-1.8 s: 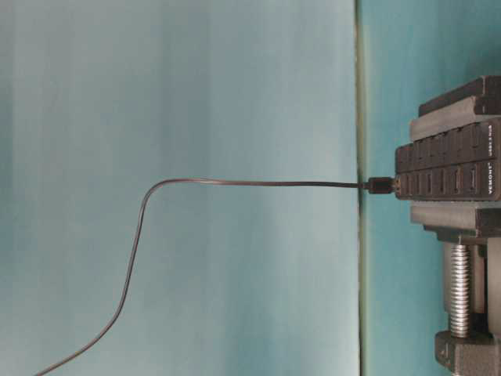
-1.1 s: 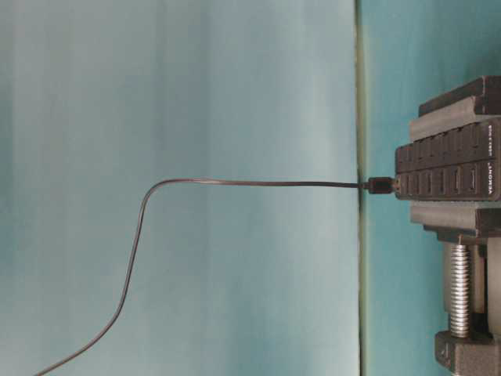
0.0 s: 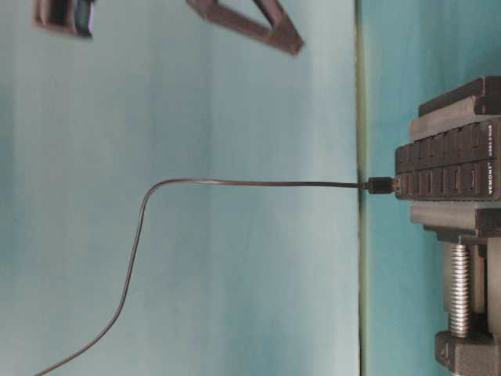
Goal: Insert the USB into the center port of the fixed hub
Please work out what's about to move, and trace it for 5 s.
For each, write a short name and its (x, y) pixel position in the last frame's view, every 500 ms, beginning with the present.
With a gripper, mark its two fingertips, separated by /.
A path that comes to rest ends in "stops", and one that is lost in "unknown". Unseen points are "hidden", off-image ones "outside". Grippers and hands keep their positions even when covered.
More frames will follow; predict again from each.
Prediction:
black USB plug with cable: (382, 186) (382, 186) (382, 186) (382, 186) (382, 186) (382, 186) (382, 186) (380, 185) (376, 184) (340, 188) (342, 187)
robot's right gripper: (296, 45)/(296, 45) (313, 122)/(313, 122) (346, 139)/(346, 139) (360, 157)/(351, 156) (376, 181)/(345, 175) (388, 197)/(356, 189) (383, 202)/(362, 196) (378, 198)/(373, 197) (373, 196)/(368, 194) (330, 198)/(327, 197) (331, 201)/(327, 199)

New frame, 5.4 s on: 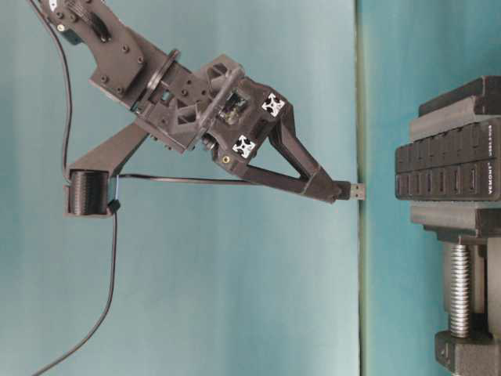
black USB plug with cable: (341, 190) (341, 194) (364, 193) (388, 191) (403, 184) (411, 182) (413, 184) stops
robot's right gripper: (330, 203)/(327, 202) (330, 208)/(327, 207) (347, 208)/(343, 207) (377, 207)/(372, 207) (392, 200)/(387, 199) (403, 196)/(398, 195) (407, 196)/(402, 196) (420, 186)/(415, 185) (427, 185)/(422, 184) (435, 180)/(429, 179) (431, 185)/(426, 185)

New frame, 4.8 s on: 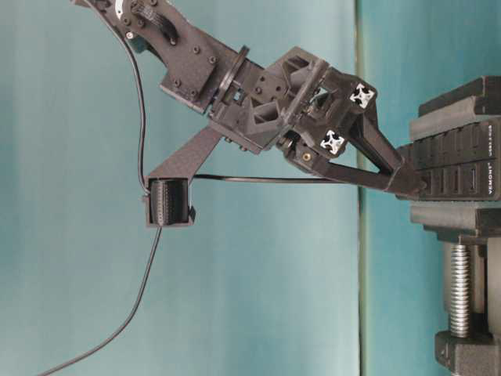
robot's right gripper: (434, 181)/(429, 180) (448, 186)/(423, 183) (454, 185)/(417, 182) (423, 193)/(390, 188) (397, 182)/(368, 179) (371, 166)/(345, 166) (345, 142)/(323, 146) (346, 141)/(324, 145) (347, 140)/(325, 144) (352, 136)/(328, 141) (358, 131)/(334, 137)

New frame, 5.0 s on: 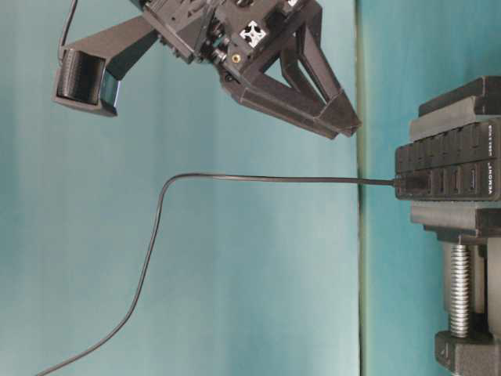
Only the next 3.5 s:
robot's right gripper: (358, 131)/(334, 137) (354, 121)/(330, 128) (349, 123)/(326, 130) (340, 131)/(319, 135) (344, 127)/(323, 132) (346, 126)/(324, 131) stops

